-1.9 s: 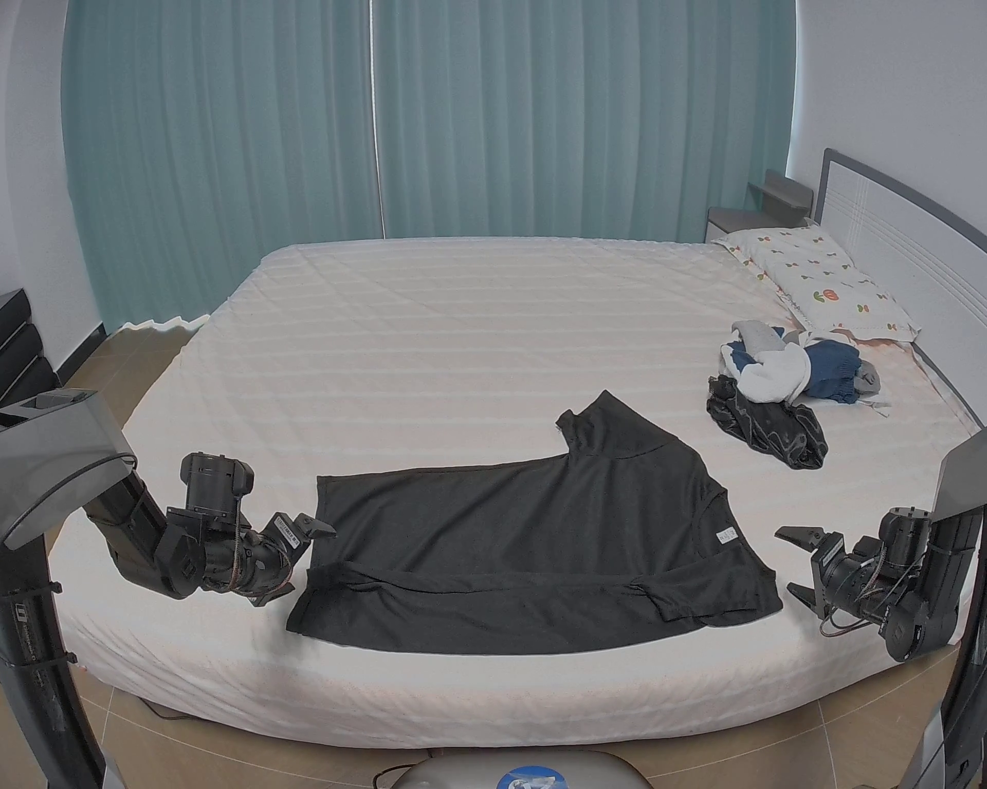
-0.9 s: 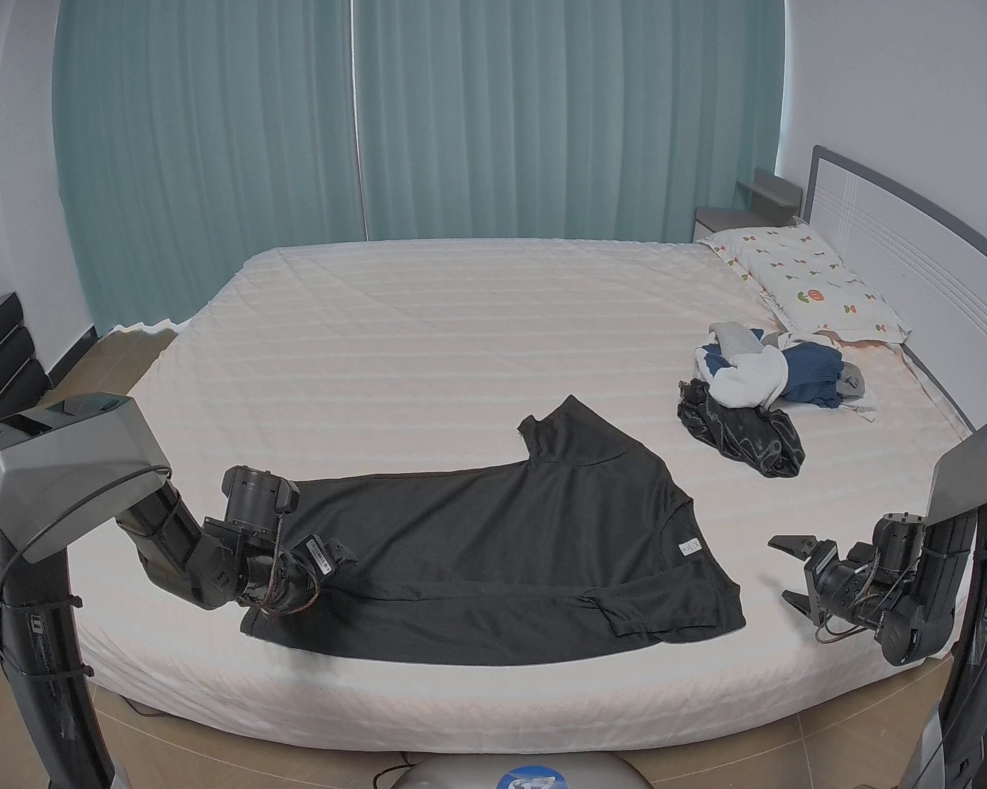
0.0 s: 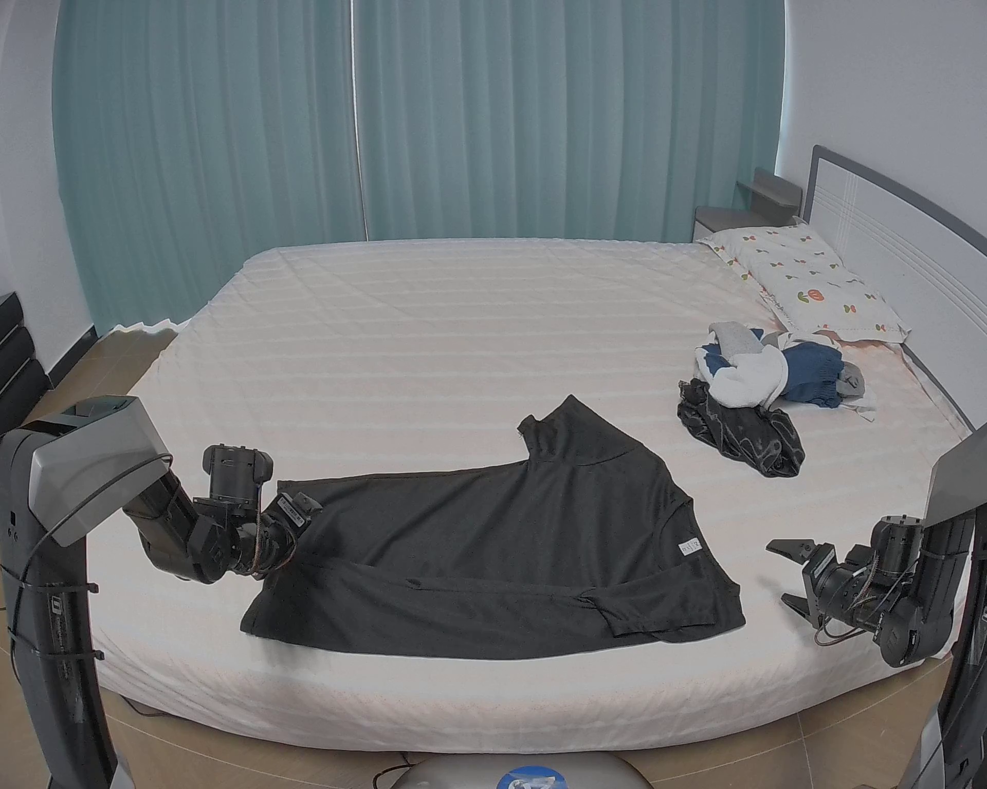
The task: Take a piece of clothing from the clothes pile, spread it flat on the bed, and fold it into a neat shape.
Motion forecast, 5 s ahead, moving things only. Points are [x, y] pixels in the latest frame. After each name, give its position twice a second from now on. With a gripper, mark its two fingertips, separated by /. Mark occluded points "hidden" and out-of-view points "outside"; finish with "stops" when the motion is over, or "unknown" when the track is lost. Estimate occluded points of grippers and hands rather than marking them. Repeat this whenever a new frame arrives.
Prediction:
robot's left gripper: [278, 555]/[319, 509] [268, 556]/[309, 514] [270, 557]/[317, 534] [277, 561]/[323, 541] [293, 558]/[304, 554] [286, 557]/[289, 555] [282, 554]/[285, 553] [281, 557]/[284, 555] [281, 557]/[284, 555] [275, 553]/[278, 551] [267, 568]/[271, 566]
robot's right gripper: [773, 541]/[786, 591] [773, 541]/[786, 591] [772, 545]/[786, 594] [771, 547]/[786, 595] [767, 548]/[785, 595] [733, 531]/[763, 567] [694, 519]/[733, 541] [660, 533]/[701, 550] [677, 556]/[686, 559] [690, 550]/[692, 551] [721, 539]/[722, 540]

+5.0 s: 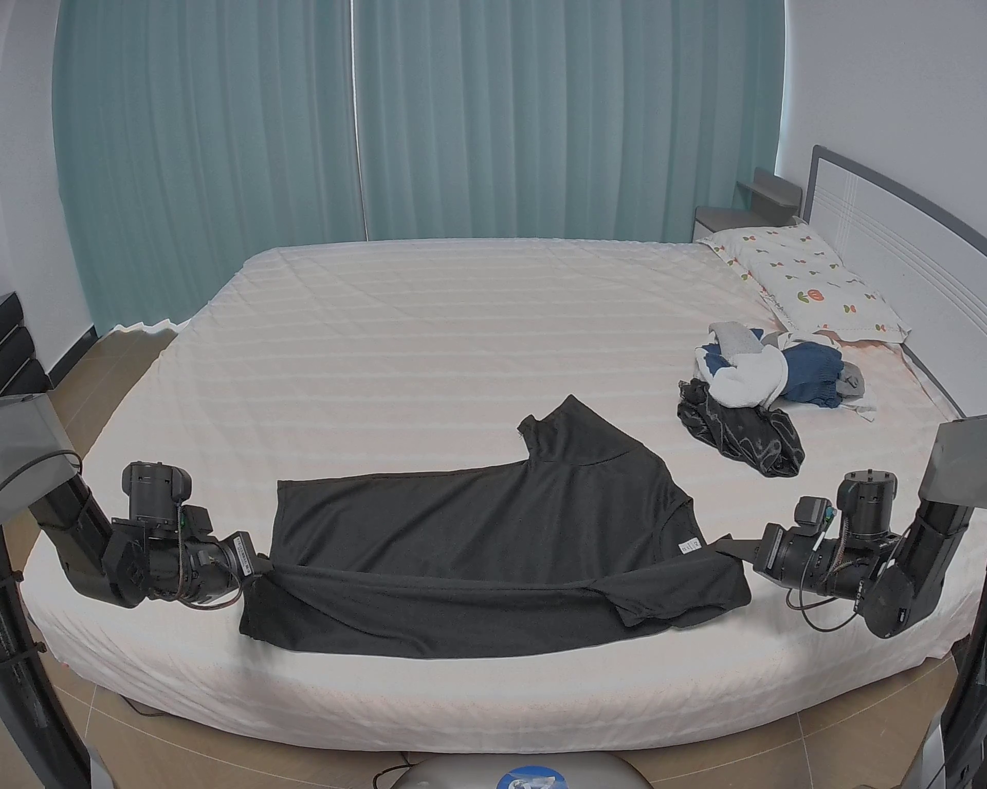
robot's left gripper: [267, 568]/[271, 566] [259, 593]/[262, 592] [257, 602]/[260, 600] [265, 582]/[268, 580] [277, 578]/[280, 577] [281, 580]/[284, 578] [264, 587]/[307, 550] [260, 578]/[302, 539] [260, 578]/[304, 544] [272, 565]/[274, 563] [268, 551]/[271, 549]
robot's right gripper: [721, 539]/[722, 540] [740, 542]/[742, 543] [744, 553]/[745, 554] [723, 537]/[725, 538] [706, 542]/[708, 543] [698, 545]/[700, 546] [691, 524]/[715, 551] [701, 523]/[724, 554] stops

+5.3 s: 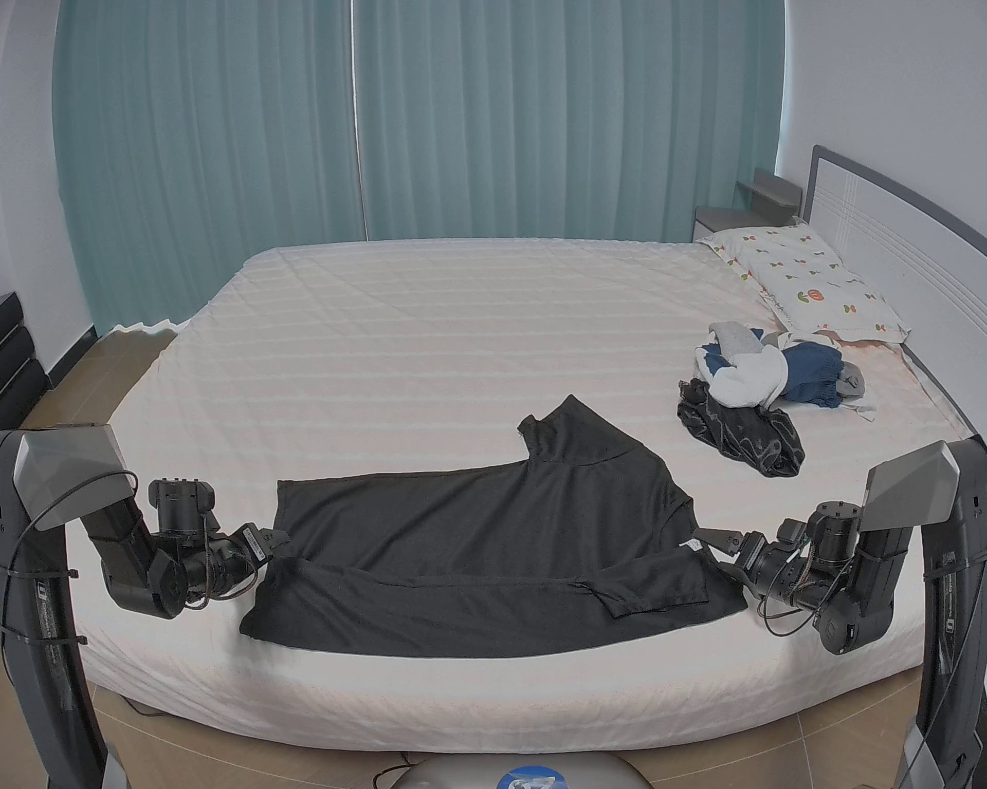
black T-shirt: [504, 552] [504, 552] [504, 553] [504, 553] [504, 553] [504, 569] [504, 581] stops
robot's left gripper: [250, 564]/[285, 537] [249, 587]/[292, 566] [257, 613]/[267, 611] [252, 626]/[255, 626] [227, 618]/[273, 601] [224, 595]/[266, 571] [223, 581]/[261, 547] [234, 520]/[270, 483] [261, 503]/[298, 470] [270, 512]/[304, 483] [285, 506]/[287, 503]
robot's right gripper: [698, 528]/[722, 559] [698, 528]/[722, 559] [698, 528]/[722, 560] [699, 528]/[722, 560] [705, 524]/[728, 556] [724, 510]/[744, 544] [722, 512]/[743, 546] [719, 515]/[740, 549] [715, 519]/[737, 551] [714, 520]/[736, 552] [698, 488]/[721, 522]

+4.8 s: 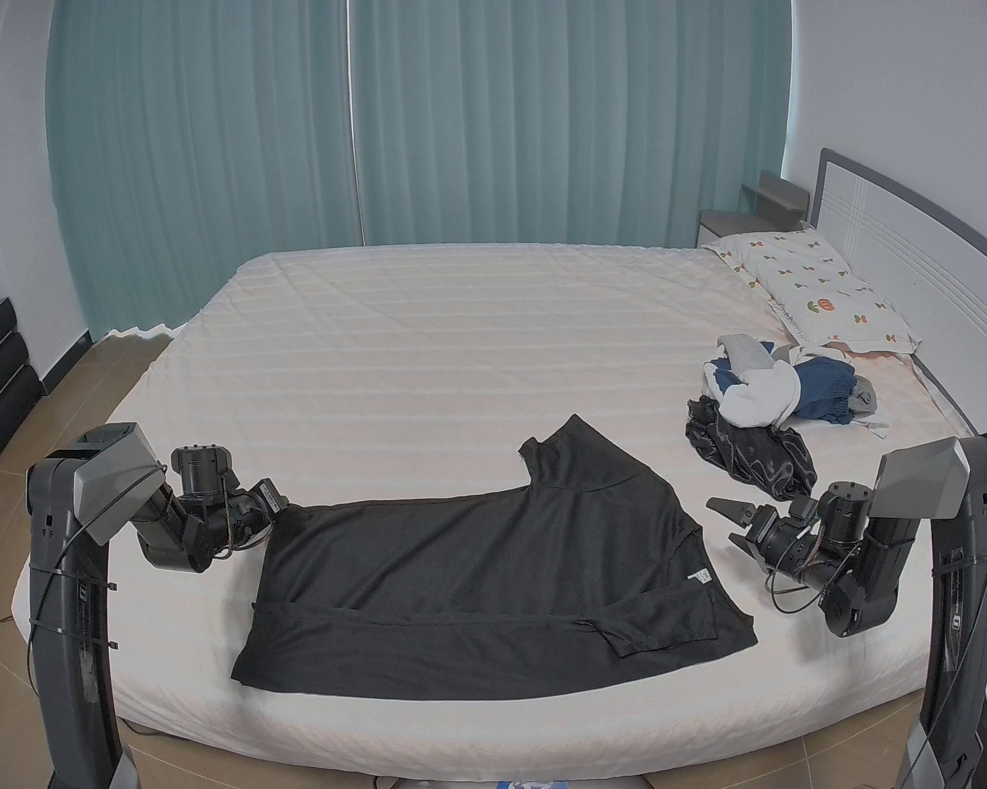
robot's left gripper: [285, 502]/[287, 500] [284, 510]/[287, 508] [284, 515]/[286, 512] [283, 516]/[285, 513] [283, 515]/[285, 512] [281, 507]/[283, 504] [275, 493]/[277, 491] [260, 486]/[262, 484] [256, 480]/[259, 477] [251, 489]/[253, 486] [248, 474]/[250, 471]
robot's right gripper: [711, 497]/[732, 530] [673, 457]/[707, 488] [632, 426]/[677, 448] [616, 451]/[662, 469] [624, 450]/[653, 462] [647, 449]/[649, 450] [655, 437]/[657, 438] [661, 437]/[663, 438] [668, 441]/[670, 442] [671, 453]/[673, 454] [674, 433]/[676, 434]

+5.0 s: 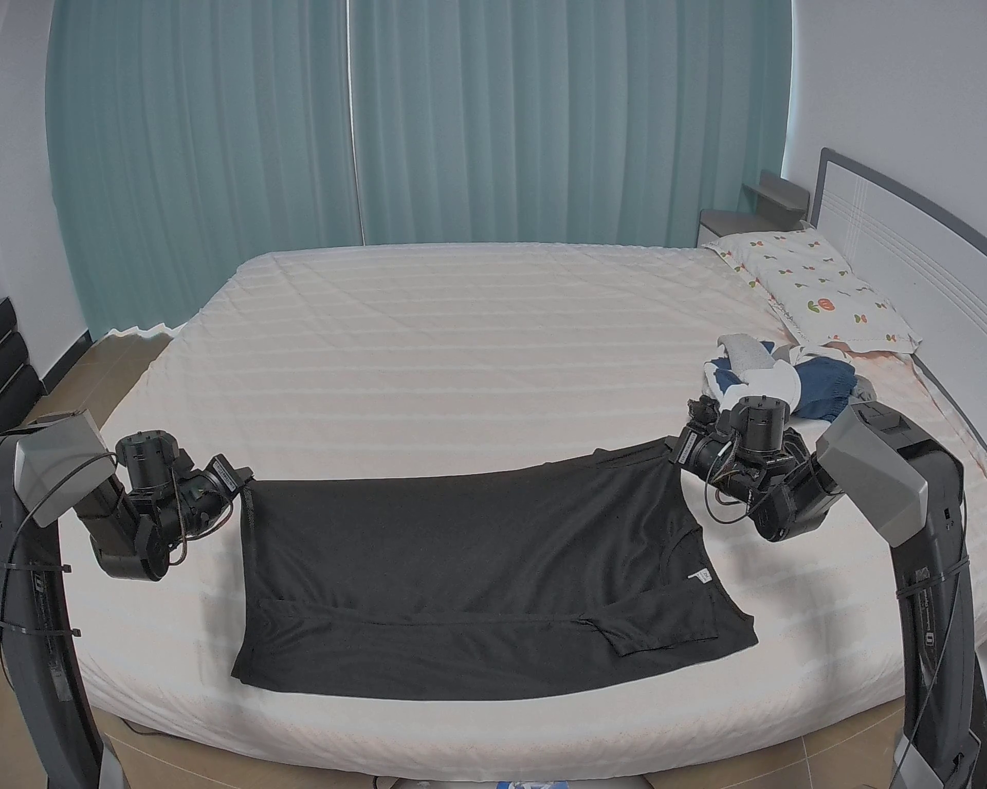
black T-shirt: [487, 578] [486, 577] [486, 579] [487, 586] [488, 595] [493, 605] [495, 612] stops
robot's left gripper: [248, 474]/[250, 471] [246, 468]/[248, 465] [246, 472]/[248, 469] [247, 486]/[249, 484] [244, 493]/[247, 491] [242, 513]/[245, 512] [244, 557]/[247, 557] [249, 591]/[252, 591] [242, 596]/[261, 593] [216, 566]/[251, 540] [244, 561]/[281, 524]
robot's right gripper: [674, 433]/[676, 434] [672, 432]/[675, 433] [672, 437]/[675, 438] [677, 448]/[679, 449] [685, 463]/[687, 464] [692, 492]/[694, 493] [696, 533]/[698, 534] [701, 567]/[703, 567] [705, 571]/[711, 572] [710, 530]/[749, 544] [698, 481]/[724, 519]

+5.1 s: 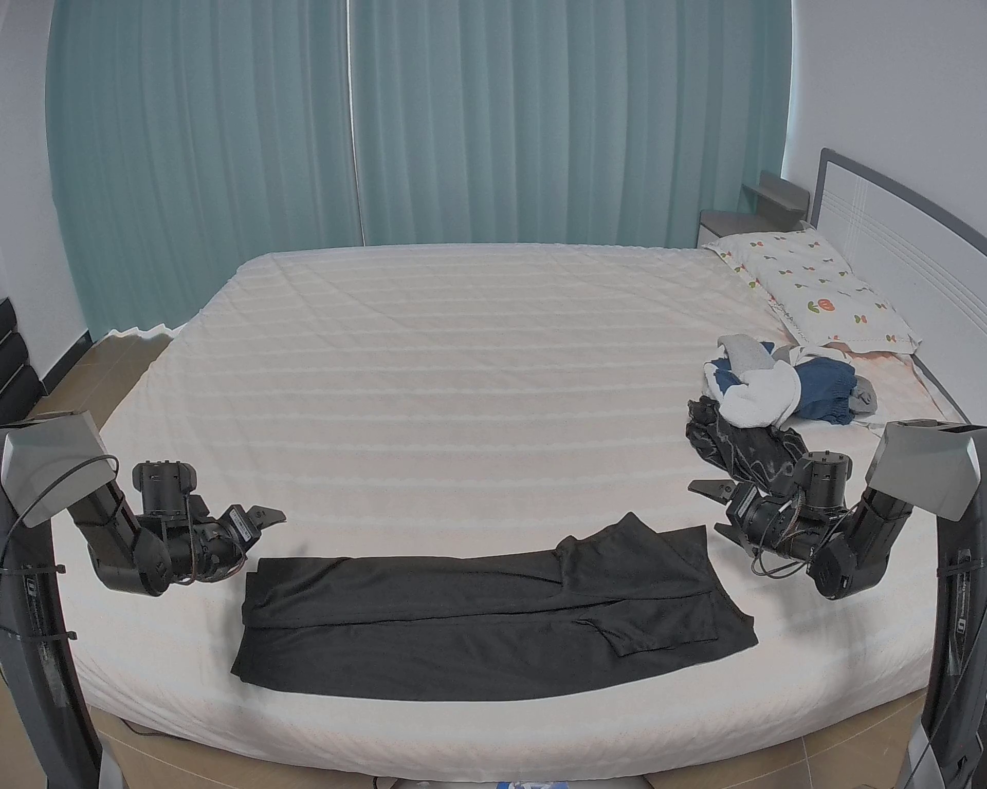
robot's left gripper: [246, 554]/[284, 516] [255, 560]/[295, 525] [261, 567]/[302, 539] [268, 554]/[271, 553] [253, 537]/[255, 535] stops
robot's right gripper: [694, 480]/[719, 520] [688, 487]/[711, 527] [686, 490]/[710, 530] [688, 490]/[711, 529] [688, 487]/[711, 526] [683, 493]/[707, 532] [689, 512]/[693, 517] [702, 505]/[703, 508] [708, 507]/[710, 509] stops

